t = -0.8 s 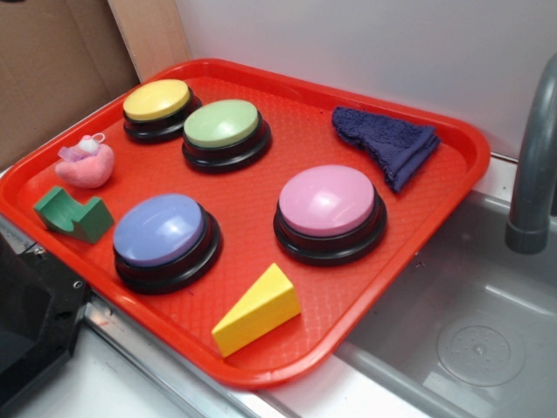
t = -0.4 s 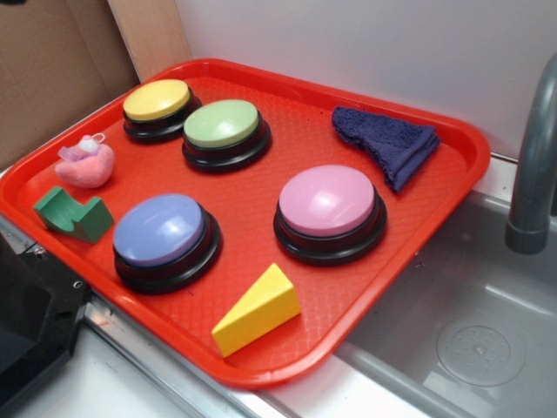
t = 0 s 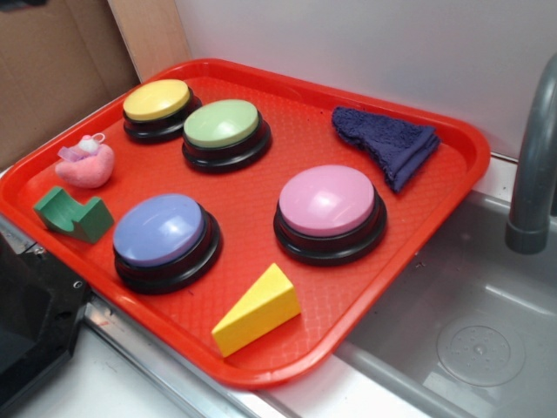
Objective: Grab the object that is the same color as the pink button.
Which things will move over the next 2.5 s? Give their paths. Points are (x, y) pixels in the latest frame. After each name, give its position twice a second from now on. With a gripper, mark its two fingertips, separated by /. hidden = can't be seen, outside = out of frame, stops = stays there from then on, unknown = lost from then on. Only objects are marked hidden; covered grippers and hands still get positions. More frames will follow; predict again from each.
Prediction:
pink plush toy: (86, 164) (86, 164) (86, 164) (86, 164) (87, 134) (92, 57)
robot's right gripper: outside/(39, 6) (19, 101)/(90, 86) (56, 149)/(118, 135) (69, 173)/(125, 161) (76, 168)/(117, 158) (92, 76)/(131, 74)

